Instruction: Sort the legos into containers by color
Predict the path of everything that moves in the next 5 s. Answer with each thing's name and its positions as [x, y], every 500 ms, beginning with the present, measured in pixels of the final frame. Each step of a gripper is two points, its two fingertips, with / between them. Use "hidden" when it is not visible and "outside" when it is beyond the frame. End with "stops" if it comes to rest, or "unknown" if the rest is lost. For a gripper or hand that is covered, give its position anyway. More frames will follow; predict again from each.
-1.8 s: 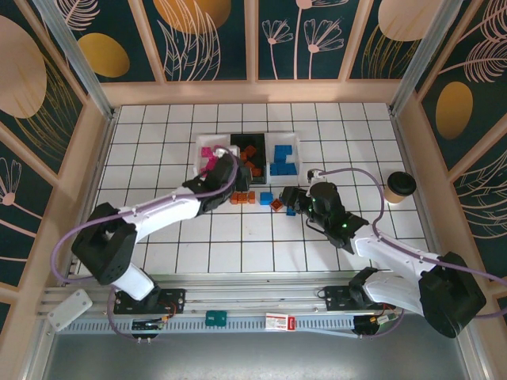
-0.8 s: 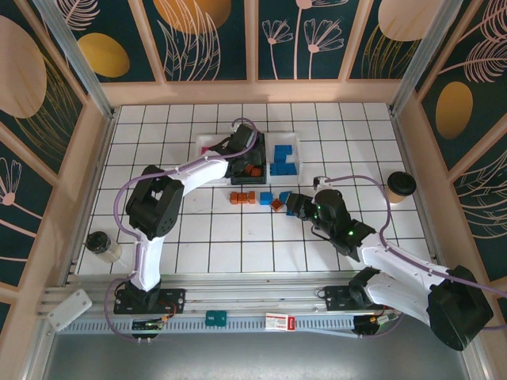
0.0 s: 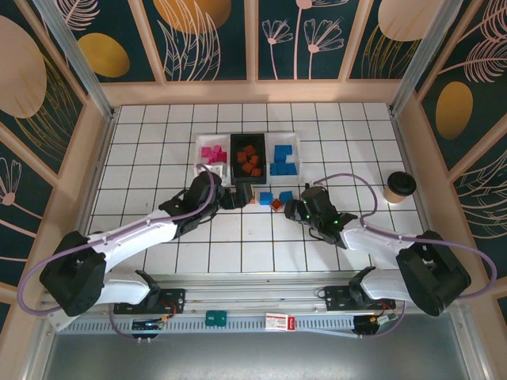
robot's left gripper: [224, 189]/[248, 188] [210, 205]/[235, 202] [205, 211]/[230, 207] [204, 209]/[228, 205] [201, 210]/[226, 206] [213, 202]/[232, 201] [224, 196]/[236, 195] [227, 196]/[238, 196] [226, 198]/[230, 198] [236, 156]/[240, 156] [238, 150]/[253, 148]
robot's right gripper: [289, 206]/[303, 209] [287, 206]/[298, 208] [289, 195]/[296, 196] [281, 157]/[288, 158] [277, 155]/[291, 157] [273, 174]/[288, 175] [280, 181]/[294, 182] [282, 181]/[296, 182] [283, 183]/[297, 184] [286, 190]/[300, 191] [281, 200]/[295, 200]

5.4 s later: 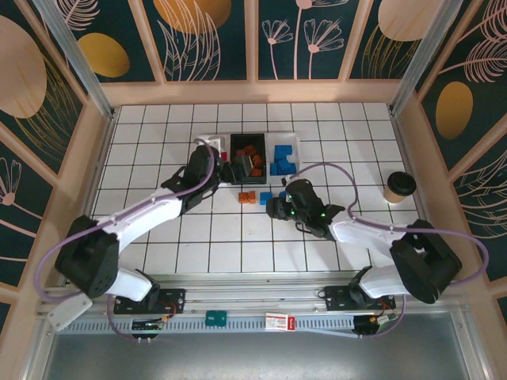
orange lego brick: [251, 197] hidden hidden hidden hidden hidden hidden hidden [245, 173] stops
robot's left gripper: [224, 164]/[247, 161] [203, 194]/[227, 190] [198, 198]/[222, 194] [197, 200]/[221, 195] [195, 201]/[220, 196] [193, 201]/[218, 196] [193, 202]/[218, 197] [196, 206]/[221, 202] [215, 206]/[239, 206] [232, 199]/[248, 200] [237, 198]/[244, 199]
robot's right gripper: [269, 204]/[283, 203] [245, 196]/[255, 194] [246, 192]/[254, 190] [244, 203]/[251, 202] [239, 211]/[254, 206] [245, 215]/[251, 213] [246, 175]/[252, 175] [238, 157]/[249, 156] [251, 165]/[266, 164] [275, 180]/[290, 180] [282, 181]/[297, 181]

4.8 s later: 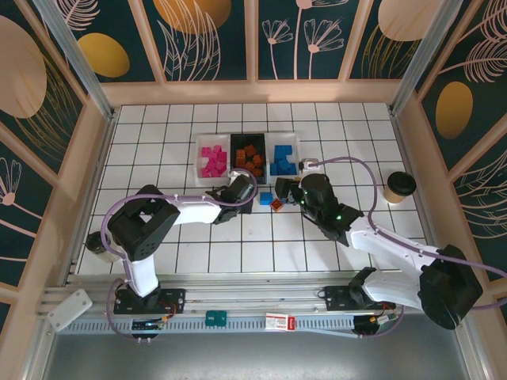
blue lego brick: [286, 196] hidden [286, 196] [286, 196] hidden hidden hidden hidden hidden [279, 191] [323, 223]
blue lego brick: [266, 198] [266, 198] [266, 198] [266, 198] [266, 198] [266, 198] [266, 198] [266, 198] [266, 198] [265, 199] [259, 208]
robot's left gripper: [238, 197]/[246, 198] [239, 186]/[246, 186] [240, 149]/[246, 148] [235, 145]/[258, 141] [231, 182]/[256, 180] [219, 196]/[243, 194] [217, 200]/[241, 197] [215, 201]/[240, 198] [215, 204]/[239, 201] [215, 207]/[239, 204] [213, 208]/[237, 205]
robot's right gripper: [280, 179]/[295, 180] [284, 189]/[299, 189] [287, 194]/[301, 195] [285, 204]/[300, 205] [283, 198]/[299, 200] [277, 192]/[291, 194] [279, 193]/[293, 194] [280, 191]/[289, 192] [296, 202]/[304, 203] [281, 154]/[288, 155] [275, 153]/[288, 154]

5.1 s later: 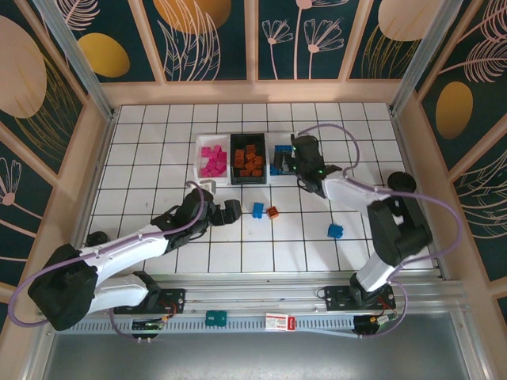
blue lego brick: [335, 231] [333, 231] [333, 231] [325, 238] [316, 245] hidden hidden hidden hidden [274, 158] [274, 158]
robot's left gripper: [213, 208]/[237, 205] [216, 212]/[240, 209] [221, 212]/[244, 210] [221, 209]/[244, 207] [221, 209]/[244, 207] [221, 207]/[244, 205] [216, 207]/[239, 204] [211, 209]/[235, 206] [226, 207]/[249, 207] [246, 205]/[263, 207] [252, 207]/[259, 208]
robot's right gripper: [278, 158]/[292, 159] [306, 203]/[322, 207] [323, 216]/[342, 225] [318, 226]/[336, 234] [304, 239]/[323, 244] [299, 237]/[307, 238] [274, 157]/[281, 158] [268, 146]/[284, 148] [267, 173]/[284, 174] [282, 203]/[298, 204] [288, 210]/[305, 212]

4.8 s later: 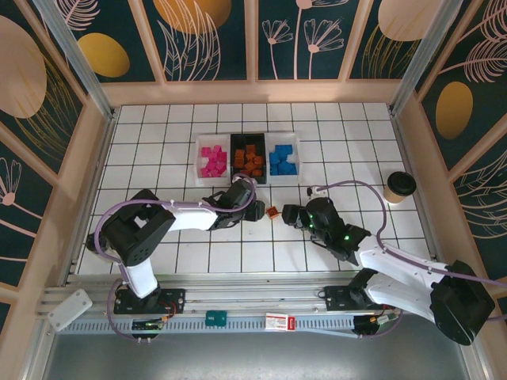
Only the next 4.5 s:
orange lego brick: [273, 212] [273, 212] [273, 212] hidden hidden hidden [242, 148] stops
robot's left gripper: [251, 207]/[261, 208] [268, 177]/[276, 178] [276, 150]/[285, 150] [258, 135]/[284, 136] [193, 178]/[222, 175] [172, 186]/[201, 179] [137, 167]/[166, 153] [130, 179]/[157, 170] stops
robot's right gripper: [286, 208]/[303, 209] [292, 221]/[308, 223] [289, 228]/[304, 230] [267, 214]/[284, 212] [256, 207]/[263, 205] [234, 155]/[257, 152] [279, 157]/[306, 156] [330, 163]/[359, 167] [342, 179]/[369, 184] [347, 170]/[375, 176]

